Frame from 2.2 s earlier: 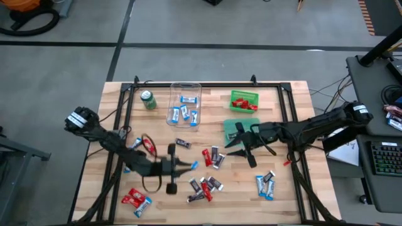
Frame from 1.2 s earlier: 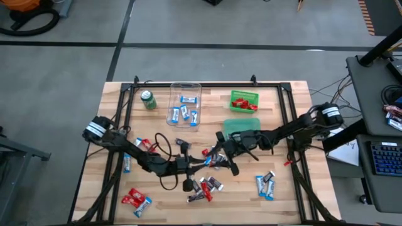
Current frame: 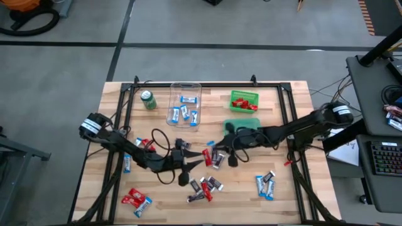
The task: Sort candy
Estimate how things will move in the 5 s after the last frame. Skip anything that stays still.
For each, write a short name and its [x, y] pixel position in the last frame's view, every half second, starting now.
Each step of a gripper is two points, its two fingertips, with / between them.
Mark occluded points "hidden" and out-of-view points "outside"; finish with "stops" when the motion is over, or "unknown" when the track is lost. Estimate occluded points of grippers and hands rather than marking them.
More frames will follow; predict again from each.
blue candy bar: [212, 144] [232, 121] [235, 115] [237, 109] [237, 104] [232, 106] [220, 122] [214, 137] [212, 141] [212, 140] [207, 134]
robot's left gripper: [202, 155]/[203, 160] [195, 148]/[197, 153] [186, 143]/[188, 147] [175, 139]/[177, 142] [174, 137]/[176, 140] [176, 136]/[179, 140] [193, 143]/[194, 148] [204, 143]/[206, 151] [209, 138]/[212, 145] [214, 138]/[215, 144] [212, 137]/[212, 137]
robot's right gripper: [213, 147]/[213, 147] [236, 124]/[236, 124] [240, 117]/[240, 117] [240, 116]/[240, 115] [238, 110]/[239, 110] [235, 112]/[235, 112] [218, 133]/[218, 133] [213, 144]/[213, 143] [213, 145]/[213, 144] [213, 145]/[213, 144] [214, 146]/[214, 139]

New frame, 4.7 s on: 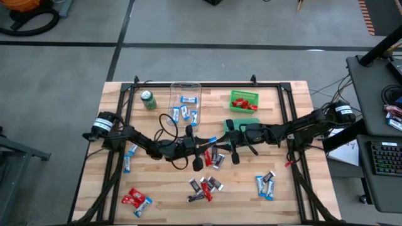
blue candy bar: [212, 140] [203, 128] [194, 116] [189, 110] stops
red candy bar: hidden hidden hidden [149, 146] hidden hidden hidden hidden [157, 147] [177, 157] [195, 166]
robot's left gripper: [214, 141]/[214, 141] [195, 116]/[195, 117] [185, 100]/[187, 102] [183, 113]/[187, 117] [165, 141]/[169, 144] [149, 145]/[155, 147] [145, 145]/[154, 146] [148, 145]/[153, 146] [155, 149]/[155, 149] [165, 158]/[165, 158] [195, 171]/[195, 171]
robot's right gripper: [213, 146]/[213, 143] [219, 140]/[220, 132] [220, 141]/[222, 133] [220, 141]/[222, 133] [221, 141]/[223, 134] [221, 141]/[223, 134] [221, 141]/[223, 134] [221, 141]/[223, 134] [221, 141]/[223, 134] [221, 142]/[223, 134] [221, 162]/[218, 153]

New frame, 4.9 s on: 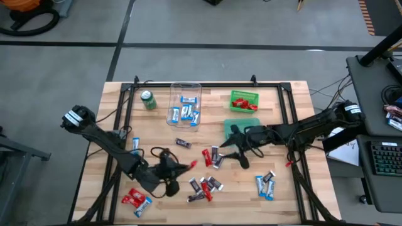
red candy bar: [192, 165] [208, 169] [210, 168] [212, 166] hidden hidden hidden hidden hidden hidden hidden
robot's left gripper: [189, 168]/[189, 168] [205, 174]/[205, 174] [208, 172]/[208, 172] [207, 168]/[208, 172] [202, 159]/[204, 167] [188, 154]/[191, 161] [160, 152]/[165, 156] [134, 143]/[141, 144] [134, 145]/[139, 146] [134, 148]/[136, 148] [154, 150]/[154, 150]
robot's right gripper: [222, 157]/[220, 148] [218, 170]/[214, 160] [211, 175]/[207, 166] [209, 166]/[209, 166] [244, 98]/[245, 98] [244, 95]/[247, 93] [238, 99]/[241, 97] [233, 102]/[236, 100] [232, 105]/[235, 102] [232, 106]/[234, 104] [227, 116]/[229, 113]

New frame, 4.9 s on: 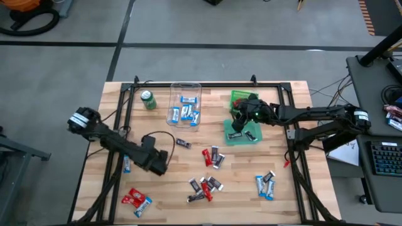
blue candy bar: hidden hidden [199, 169] [203, 167] [207, 165] [209, 164] hidden hidden hidden hidden [193, 108]
robot's left gripper: [148, 150]/[149, 150] [178, 159]/[178, 159] [197, 171]/[197, 171] [206, 167]/[206, 167] [207, 167]/[207, 167] [207, 167]/[207, 167] [204, 160]/[205, 167] [194, 155]/[197, 162] [181, 149]/[184, 155] [177, 152]/[180, 157] [178, 152]/[181, 158]
robot's right gripper: [230, 112]/[232, 109] [222, 134]/[222, 130] [225, 155]/[224, 150] [219, 164]/[217, 159] [213, 167]/[210, 159] [208, 168]/[205, 162] [206, 156]/[206, 155] [239, 105]/[240, 104] [216, 103]/[216, 103] [200, 104]/[201, 103] [191, 110]/[192, 108]

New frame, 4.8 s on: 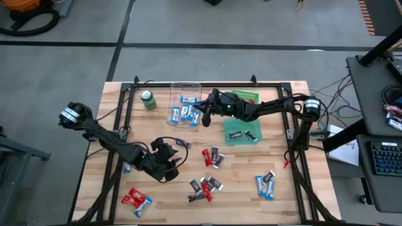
blue candy bar: [195, 105] [191, 113] [186, 120] [183, 124] stops
dark brown candy bar: [183, 143] [183, 143] [184, 144] [185, 145] [186, 147] [197, 155] [212, 161] [218, 160] [219, 159] stops
robot's left gripper: [178, 152]/[181, 158] [178, 150]/[181, 156] [182, 146]/[185, 153] [180, 141]/[182, 147] [180, 144]/[181, 146] [199, 158]/[199, 158] [213, 161]/[213, 161] [220, 162]/[220, 162] [220, 161]/[220, 162] [221, 157]/[221, 157] [223, 156]/[223, 157]
robot's right gripper: [194, 104]/[194, 104] [190, 114]/[193, 108] [207, 127]/[208, 119] [216, 140]/[215, 130] [217, 148]/[216, 138] [221, 159]/[218, 149] [223, 162]/[220, 152] [225, 166]/[221, 157] [223, 162]/[223, 161] [223, 163]/[220, 156] [221, 159]/[221, 158]

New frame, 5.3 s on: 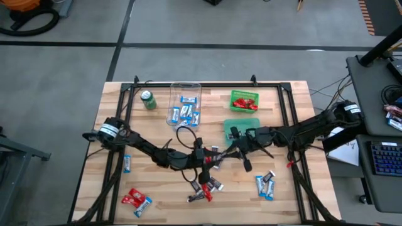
dark brown candy bar: [221, 156] [235, 134] hidden hidden hidden hidden hidden [238, 129] stops
red candy bar: [207, 157] [207, 157] [207, 157] [207, 157] [207, 156] [209, 155] [213, 159] [219, 166] [223, 169] [224, 168] [225, 166]
robot's left gripper: [221, 154]/[222, 159] [209, 152]/[210, 159] [203, 152]/[205, 158] [205, 155]/[205, 161] [206, 154]/[204, 160] [206, 153]/[205, 157] [206, 159]/[206, 159] [218, 166]/[218, 166] [222, 168]/[222, 168] stops
robot's right gripper: [221, 155]/[221, 155] [234, 128]/[234, 128] [233, 128]/[236, 124] [228, 133]/[230, 127] [228, 134]/[230, 127] [228, 134]/[230, 127] [227, 148]/[228, 140] [228, 168]/[225, 159] [228, 175]/[224, 166] [224, 172]/[223, 170] [223, 167]/[222, 167]

